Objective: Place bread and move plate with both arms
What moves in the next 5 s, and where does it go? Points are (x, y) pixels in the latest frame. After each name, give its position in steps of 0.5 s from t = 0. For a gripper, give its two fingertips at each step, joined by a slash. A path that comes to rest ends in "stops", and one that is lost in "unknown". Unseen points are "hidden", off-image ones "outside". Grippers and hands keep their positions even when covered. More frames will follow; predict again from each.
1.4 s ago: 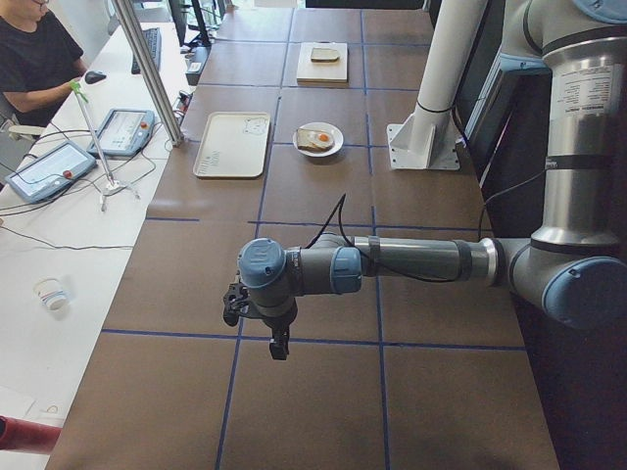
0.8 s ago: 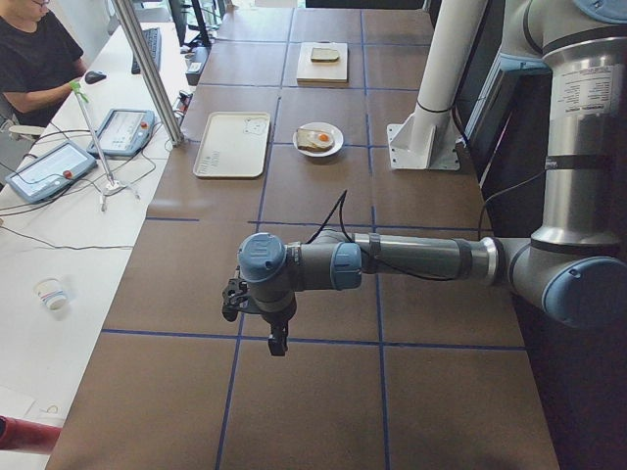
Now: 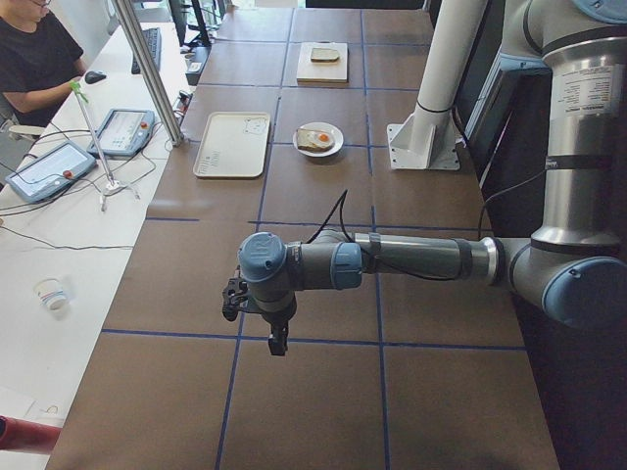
robot's right gripper: (319, 7)/(320, 0) (319, 7)/(320, 0) (317, 5)/outside (317, 6)/outside (319, 13)/(319, 7) (321, 29)/(323, 23) (324, 44)/(325, 38) (324, 49)/(325, 44) (324, 53)/(325, 47) stops

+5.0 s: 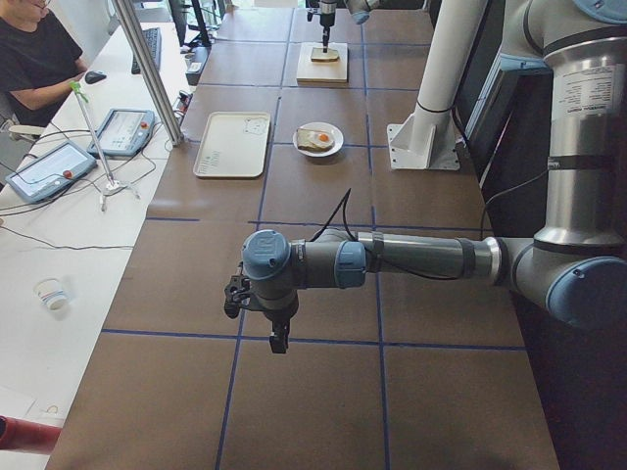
plain bread slice: (325, 55) (325, 56) (324, 57) (318, 60) (305, 65) (292, 70) (299, 92) (307, 113) (313, 131) stops
robot's right gripper: (325, 55)/(326, 52) (326, 54)/(326, 54) (325, 54)/(325, 54) (325, 53)/(325, 53) (310, 52)/(311, 52) (295, 64)/(295, 64) (308, 105)/(308, 106) (312, 119)/(312, 119) (313, 123)/(313, 123) (317, 126)/(317, 126) (318, 126)/(318, 126)

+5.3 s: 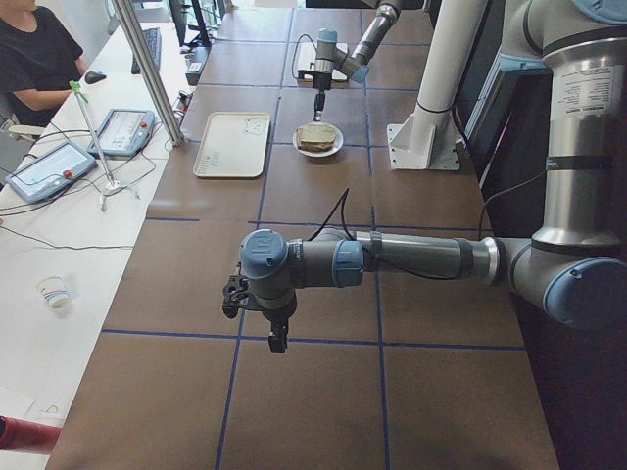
robot's left gripper: (284, 346)/(288, 310) (275, 321)/(280, 287) (269, 271)/(274, 242) (273, 232)/(274, 204) (273, 211)/(272, 183) (281, 186)/(277, 159) (289, 169)/(284, 145) (309, 165)/(305, 146) (321, 161)/(317, 147) stops
robot's right gripper: (317, 123)/(315, 123) (299, 103)/(299, 103) (284, 90)/(284, 86) (279, 74)/(279, 67) (288, 49)/(285, 39) (295, 34)/(293, 25) stops

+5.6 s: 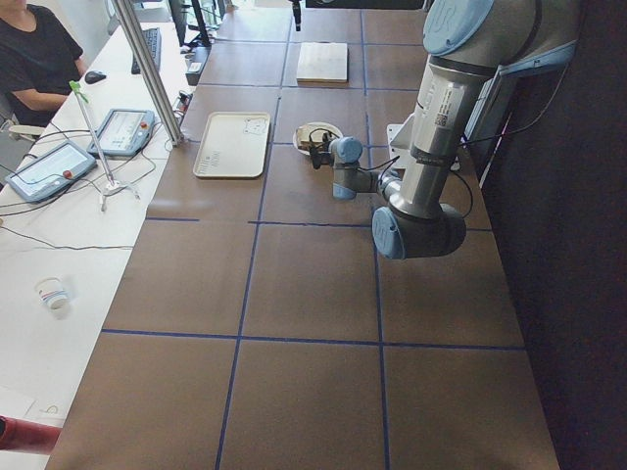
plain bread slice: (316, 134) (316, 134) (315, 132) (315, 130) (312, 128) (288, 122) (264, 116) (244, 114) (236, 123) (227, 131) (226, 134)
white round plate: (318, 139) (318, 138) (317, 138) (316, 136) (313, 134) (290, 128) (267, 122) (248, 121) (239, 130) (230, 138) (229, 141)
bread slice with fried egg: (315, 140) (315, 139) (314, 138) (313, 137) (310, 135) (287, 129) (263, 123) (244, 122) (236, 131) (227, 139) (226, 142)
robot's left gripper: (327, 156)/(325, 146) (327, 155)/(325, 147) (327, 154)/(325, 147) (326, 148)/(326, 147) (324, 143)/(324, 142) (312, 131)/(312, 129) (288, 120)/(288, 119) (253, 132)/(253, 131) (242, 140)/(241, 139) (247, 143)/(244, 139) (258, 153)/(246, 135)

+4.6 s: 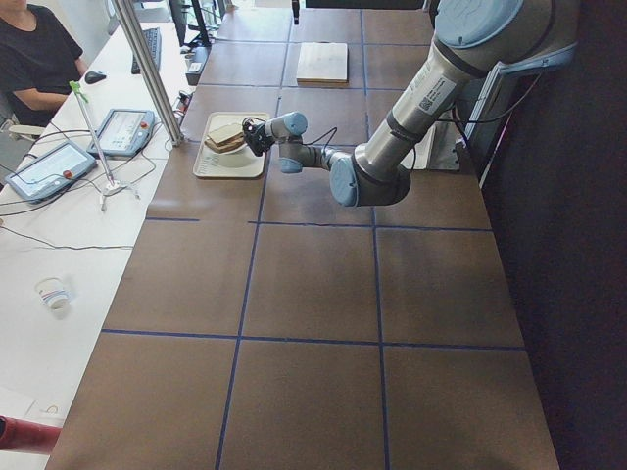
robot's left gripper: (248, 145)/(243, 138) (259, 155)/(246, 136) (256, 168)/(243, 146) (243, 217)/(236, 190) (248, 286)/(249, 256) (263, 345)/(269, 311) (273, 356)/(280, 320) (278, 352)/(284, 316) (279, 342)/(284, 306) stops
robot's right gripper: (297, 27)/(296, 19) (297, 28)/(297, 19) (298, 26)/(297, 18) (303, 20)/(301, 11) (311, 12)/(310, 5) (321, 11)/(320, 3) (324, 8)/(323, 2) stops

